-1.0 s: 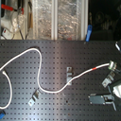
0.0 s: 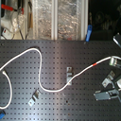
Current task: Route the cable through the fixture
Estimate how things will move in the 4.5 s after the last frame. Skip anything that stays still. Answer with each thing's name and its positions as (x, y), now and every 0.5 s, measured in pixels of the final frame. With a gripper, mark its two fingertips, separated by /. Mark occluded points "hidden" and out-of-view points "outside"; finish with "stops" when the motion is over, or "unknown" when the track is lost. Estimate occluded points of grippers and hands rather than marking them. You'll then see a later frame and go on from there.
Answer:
white cable with red tape: (56, 77) (56, 76) (56, 76) (56, 76) (57, 75) (56, 74) (55, 73) (54, 72) stops
robot's right gripper: outside (118, 70)/(119, 69) (114, 70)/(115, 69) outside outside (118, 63)/(119, 63) (111, 63)/(112, 62) (105, 60)/(106, 60) (101, 62)/(102, 62) (100, 63)/(100, 63)

